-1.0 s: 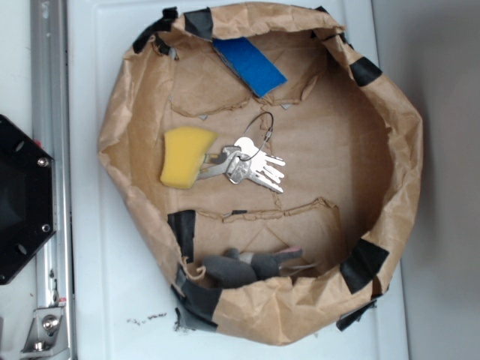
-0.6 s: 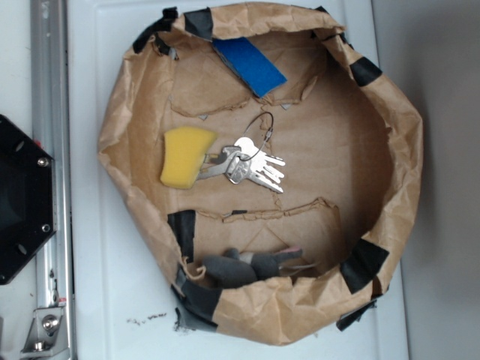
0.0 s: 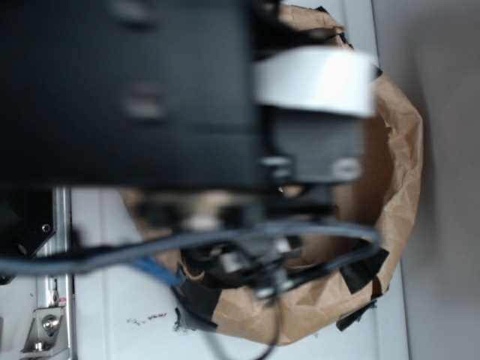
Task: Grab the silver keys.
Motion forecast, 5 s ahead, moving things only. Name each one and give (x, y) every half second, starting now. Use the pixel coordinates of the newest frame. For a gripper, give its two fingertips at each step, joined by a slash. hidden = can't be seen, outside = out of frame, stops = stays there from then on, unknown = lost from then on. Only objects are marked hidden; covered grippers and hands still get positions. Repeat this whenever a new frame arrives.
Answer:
black robot gripper: (206, 202)/(274, 184) (229, 157)/(291, 139) (210, 146)/(266, 128) (234, 163)/(288, 145) (246, 167)/(297, 150) (252, 163)/(301, 146) (247, 160)/(294, 144) (245, 162)/(287, 147) (253, 160)/(269, 154) (255, 158)/(270, 152) (256, 156)/(271, 150)

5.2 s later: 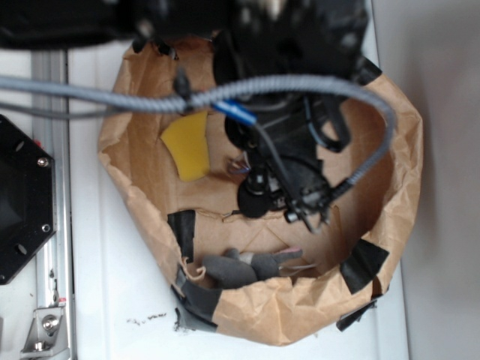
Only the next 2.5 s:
black robot gripper: (257, 155)/(271, 149) (268, 148)/(283, 142) (277, 148)/(293, 142) (266, 168)/(282, 162) (256, 181)/(272, 176) (263, 176)/(279, 170)

